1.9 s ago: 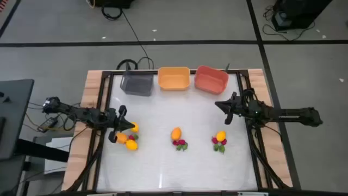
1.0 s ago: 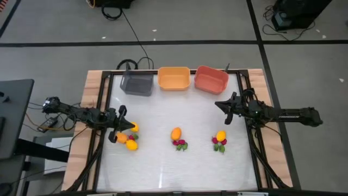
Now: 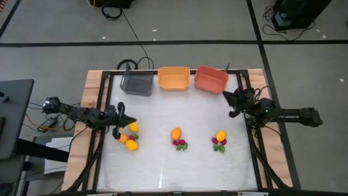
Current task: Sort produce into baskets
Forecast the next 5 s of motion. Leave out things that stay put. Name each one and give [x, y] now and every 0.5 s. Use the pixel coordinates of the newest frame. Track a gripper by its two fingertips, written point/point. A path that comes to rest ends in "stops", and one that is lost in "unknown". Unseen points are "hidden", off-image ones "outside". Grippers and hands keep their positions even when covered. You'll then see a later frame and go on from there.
small yellow lemon: [134, 127] [134, 127] [134, 127] [134, 127] [135, 127] [135, 128] [134, 127] [131, 126] [129, 126] [130, 125] [135, 108]
green strawberry: [135, 137] [135, 137] [135, 137] [135, 137] [135, 137] [139, 137] [143, 137] stops
robot's left gripper: [136, 120]/[136, 121] [138, 117]/[138, 122] [138, 113]/[138, 123] [136, 120]/[137, 129] [135, 120]/[136, 132] [133, 120]/[135, 132] [134, 119]/[136, 132] [135, 123]/[136, 130] [132, 119]/[134, 130] [126, 119]/[129, 130] [133, 113]/[136, 120]
robot's right gripper: [223, 91]/[223, 91] [215, 103]/[215, 102] [209, 108]/[209, 102] [196, 107]/[197, 96] [191, 111]/[193, 101] [191, 111]/[192, 102] [191, 110]/[192, 102] [191, 110]/[192, 103] [191, 110]/[192, 103] [191, 114]/[192, 106] [191, 113]/[192, 106]

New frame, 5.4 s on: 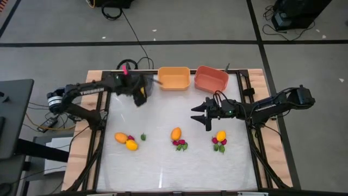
small yellow lemon: [141, 91] [141, 79] stops
robot's left gripper: [136, 87]/[140, 93] [134, 79]/[139, 85] [133, 74]/[140, 80] [133, 77]/[140, 84] [136, 100]/[141, 110] [130, 129]/[130, 141] [121, 130]/[122, 141] [121, 132]/[121, 143] [121, 131]/[121, 140] [129, 113]/[131, 122] [137, 84]/[141, 91]

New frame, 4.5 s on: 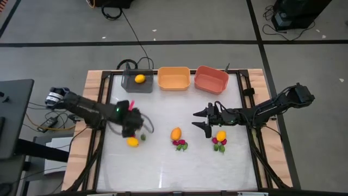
yellow lemon: [133, 142] [133, 142] [133, 142] [133, 142] [133, 142] hidden hidden hidden hidden [144, 134] [145, 103]
robot's left gripper: [129, 113]/[131, 122] [137, 84]/[141, 91] [132, 74]/[138, 80] [131, 77]/[138, 85] [137, 83]/[143, 93] [135, 119]/[138, 130] [137, 136]/[136, 148] [134, 136]/[134, 149] [131, 137]/[132, 146] [139, 133]/[140, 141] [142, 102]/[146, 108]

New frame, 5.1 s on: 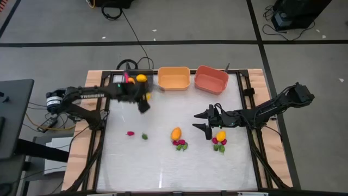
yellow lemon: [146, 96] [140, 83] [137, 77] hidden [139, 85] stops
orange mango: [176, 134] [176, 134] [176, 134] [176, 134] [176, 134] [176, 134] [176, 134] [175, 133] [175, 133] [174, 132] [167, 113]
robot's left gripper: [141, 94]/[145, 100] [133, 75]/[139, 79] [130, 75]/[139, 80] [149, 89]/[154, 96] [162, 105]/[167, 112] [169, 116]/[174, 124] [171, 128]/[176, 136] [172, 129]/[177, 137] [170, 129]/[175, 137] [170, 129]/[174, 137] [165, 112]/[168, 119]
robot's right gripper: [193, 125]/[194, 117] [193, 122]/[195, 114] [193, 122]/[195, 114] [193, 122]/[195, 114] [193, 121]/[195, 114] [195, 130]/[196, 121] [187, 137]/[187, 130] [180, 140]/[180, 133] [179, 138]/[179, 131] [179, 137]/[180, 130] [180, 140]/[181, 133]

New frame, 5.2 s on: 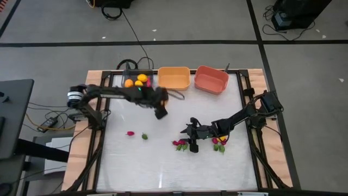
orange mango: [162, 101] [147, 79] [138, 70] [138, 75] hidden [138, 78] stops
yellow lemon: [221, 136] [221, 136] [221, 136] [221, 136] [221, 136] [221, 136] [221, 136] hidden hidden [206, 124] [197, 119]
red strawberry: [223, 142] [223, 142] [223, 142] [223, 142] [223, 142] [223, 142] [223, 142] hidden hidden [231, 142] [231, 142]
robot's left gripper: [158, 100]/[162, 107] [142, 81]/[147, 86] [129, 73]/[136, 76] [126, 74]/[136, 79] [141, 80]/[147, 88] [166, 96]/[169, 106] [169, 102]/[172, 113] [169, 102]/[172, 113] [169, 102]/[172, 113] [182, 110]/[184, 120] [189, 113]/[192, 122]
robot's right gripper: [180, 140]/[181, 133] [181, 140]/[181, 133] [181, 138]/[181, 131] [186, 130]/[187, 124] [199, 123]/[202, 116] [219, 128]/[223, 121] [224, 138]/[225, 128] [223, 142]/[221, 130] [218, 139]/[218, 131] [201, 130]/[202, 122] [195, 123]/[196, 114]

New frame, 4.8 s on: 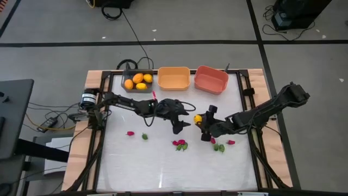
yellow lemon: [198, 119] [196, 118] [194, 117] [192, 114] hidden hidden [136, 83] stops
robot's left gripper: [189, 114]/[191, 124] [194, 111]/[195, 121] [195, 110]/[197, 120] [195, 112]/[196, 117] [177, 97]/[179, 101] [145, 77]/[150, 80] [132, 75]/[141, 81] [135, 88]/[143, 97] [134, 117]/[138, 127] [125, 124]/[130, 134] [127, 126]/[131, 134]
robot's right gripper: [196, 124]/[198, 115] [192, 122]/[194, 114] [190, 121]/[192, 112] [190, 120]/[192, 111] [192, 119]/[197, 109] [193, 128]/[195, 118] [191, 124]/[194, 116] [191, 122]/[194, 114] [190, 122]/[193, 114] stops

